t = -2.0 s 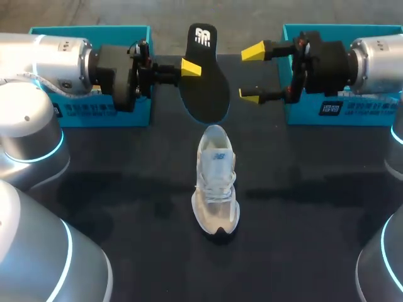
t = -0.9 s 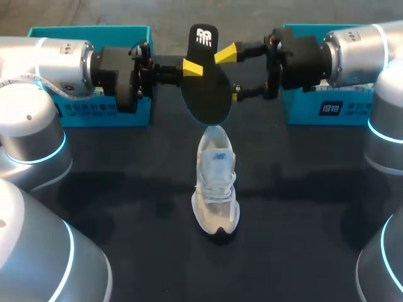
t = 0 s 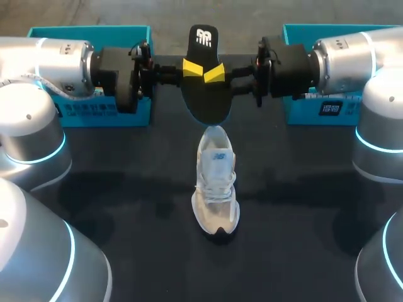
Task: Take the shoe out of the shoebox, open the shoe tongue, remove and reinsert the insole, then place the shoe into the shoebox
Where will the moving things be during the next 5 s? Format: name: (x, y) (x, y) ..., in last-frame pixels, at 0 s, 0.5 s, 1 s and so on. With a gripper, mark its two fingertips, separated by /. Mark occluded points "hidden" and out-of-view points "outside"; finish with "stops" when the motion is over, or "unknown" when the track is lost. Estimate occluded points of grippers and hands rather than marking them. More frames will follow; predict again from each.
black insole: (206, 78) (208, 78) (211, 77) (216, 75) (221, 69) (221, 61) (220, 55) (221, 54) (220, 51) (215, 56) (217, 65)
robot's left gripper: (202, 72)/(202, 74) (202, 72)/(202, 74) (202, 64)/(202, 82) (190, 60)/(188, 90) (177, 72)/(170, 98) (166, 78)/(153, 101) (163, 76)/(149, 100) (163, 78)/(149, 100) (159, 74)/(145, 97) (162, 82)/(147, 102) (170, 88)/(154, 108)
robot's right gripper: (204, 80)/(205, 88) (204, 83)/(204, 85) (207, 82)/(207, 84) (214, 81)/(215, 82) (224, 73)/(225, 74) (222, 71)/(222, 71) (220, 66)/(220, 67) (220, 63)/(221, 64) (220, 63)/(220, 63) (214, 70)/(214, 70) (216, 84)/(217, 84)

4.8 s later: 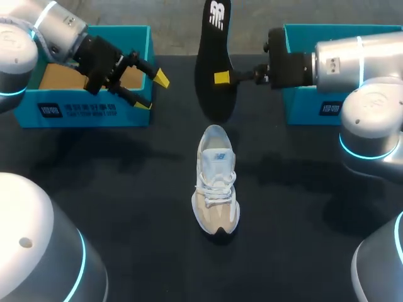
black insole: (215, 62) (219, 71) (222, 75) (222, 76) (224, 78) (223, 78) (218, 81) (217, 87) (219, 92) (219, 96) (219, 99)
robot's left gripper: (166, 85)/(151, 105) (175, 93)/(159, 112) (180, 95)/(164, 113) (180, 95)/(164, 113) (180, 95)/(164, 113) (183, 95)/(165, 112) (189, 97)/(171, 115) (194, 103)/(177, 122) stops
robot's right gripper: (215, 79)/(216, 79) (219, 89)/(219, 89) (221, 93)/(221, 93) (221, 94)/(221, 94) (222, 95)/(223, 95) (226, 96)/(226, 96) (216, 99)/(216, 99) (217, 106)/(218, 106) (220, 109)/(220, 109) (219, 115)/(219, 115) (219, 116)/(219, 116)

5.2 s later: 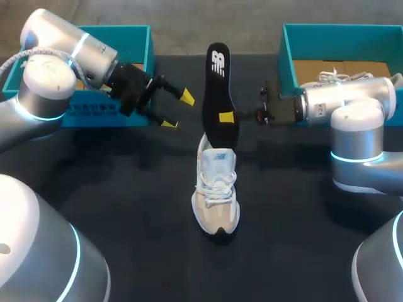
black insole: (220, 100) (220, 101) (220, 99) (219, 95) (216, 92) (213, 96) (212, 102) (212, 107) (213, 114) (215, 121) (214, 125)
robot's right gripper: (220, 118)/(220, 117) (220, 119)/(220, 118) (220, 119)/(220, 119) (219, 112)/(219, 112) (216, 111)/(216, 110) (212, 114)/(212, 113) (211, 120)/(211, 119) (212, 125)/(212, 125) (213, 131)/(213, 131) (215, 138)/(215, 138) (215, 144)/(215, 143)

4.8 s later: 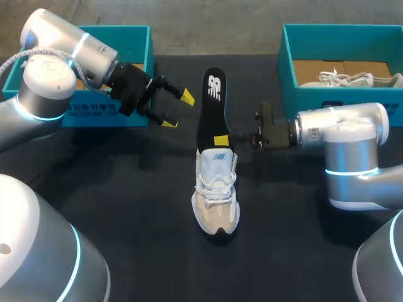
black insole: (215, 124) (214, 126) (214, 126) (213, 129) (215, 137) (215, 136) (214, 140) (214, 149) (215, 152) (214, 158) (214, 164)
robot's right gripper: (214, 141)/(215, 141) (214, 142)/(215, 141) (214, 134)/(215, 133) (213, 136)/(213, 136) (214, 146)/(214, 145) (213, 136)/(214, 134) (213, 138)/(213, 137) (212, 149)/(212, 148) (210, 139)/(211, 137) (210, 138)/(210, 138) (210, 152)/(210, 152)

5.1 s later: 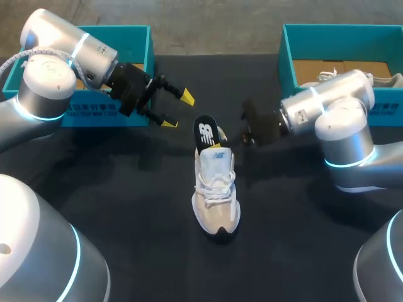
black insole: (213, 165) (213, 165) (213, 164) (214, 174) (215, 174) (215, 175) (215, 180) (217, 179) stops
robot's right gripper: (209, 152)/(209, 152) (212, 141)/(213, 139) (211, 140)/(211, 140) (212, 152)/(212, 152) (211, 147)/(213, 144) (210, 143)/(210, 142) (211, 151)/(212, 151) (208, 150)/(211, 147) (205, 145)/(210, 140) (205, 136)/(210, 130) (203, 124)/(209, 118)

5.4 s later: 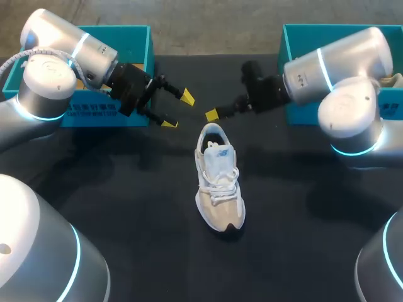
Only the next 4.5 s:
robot's left gripper: (192, 103)/(177, 123) (192, 103)/(177, 123) (182, 98)/(167, 119) (158, 83)/(144, 104) (142, 70)/(128, 91) (128, 58)/(113, 78) (120, 54)/(106, 75) stops
robot's right gripper: (208, 118)/(213, 117) (218, 123)/(218, 123) (218, 122)/(218, 122) (214, 134)/(214, 134) (212, 135)/(212, 135) (213, 136)/(213, 136) (221, 145)/(221, 145) (217, 153)/(217, 153) (216, 161)/(216, 161) (219, 165)/(219, 165)

